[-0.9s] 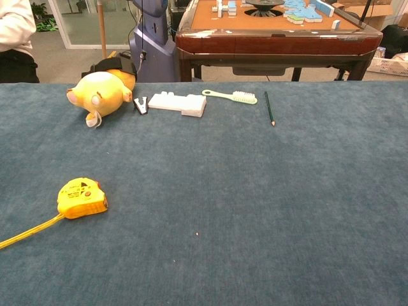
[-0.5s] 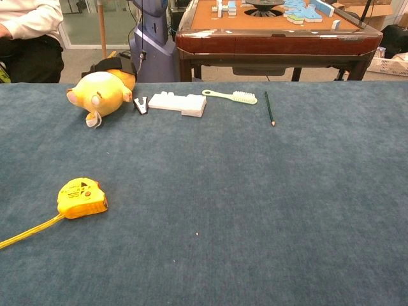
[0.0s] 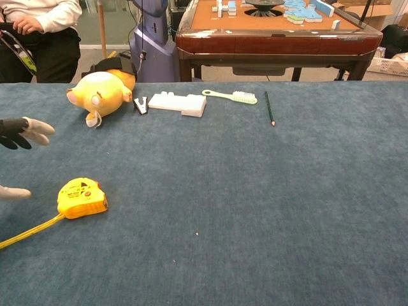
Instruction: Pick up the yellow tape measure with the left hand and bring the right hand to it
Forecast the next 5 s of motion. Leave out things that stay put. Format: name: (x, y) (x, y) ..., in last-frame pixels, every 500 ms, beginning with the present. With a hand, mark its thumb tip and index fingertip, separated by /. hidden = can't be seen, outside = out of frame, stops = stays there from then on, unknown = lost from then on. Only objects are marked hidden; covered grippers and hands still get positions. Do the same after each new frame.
yellow tape measure: (82, 198) (82, 198) (82, 198) (82, 198) (82, 198) (83, 180) (93, 143) (112, 121) (124, 110) (130, 106) (134, 102)
left robot hand: (30, 193)/(54, 131) (64, 214)/(85, 152) (66, 215)/(82, 169) (75, 221)/(89, 178) (77, 216)/(85, 180) (79, 198)/(86, 165) (90, 160)/(94, 128) (110, 136)/(112, 106) (123, 124)/(125, 93) (130, 119)/(127, 91) (134, 115)/(127, 89)
right robot hand: outside outside outside outside outside outside outside (299, 73)/(297, 44) (212, 90)/(217, 61) (172, 92)/(181, 63) (155, 93)/(166, 65)

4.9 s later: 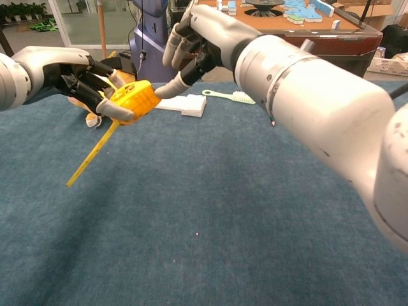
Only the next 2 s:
yellow tape measure: (135, 102) (134, 102) (133, 102) (129, 101) (125, 103)
left robot hand: (134, 115)/(127, 89) (134, 116)/(127, 89) (132, 116)/(126, 89) (129, 115)/(123, 89) (125, 117)/(119, 90)
right robot hand: (156, 93)/(166, 65) (153, 92)/(165, 65) (152, 87)/(163, 65) (156, 71)/(162, 65) (161, 63)/(164, 65)

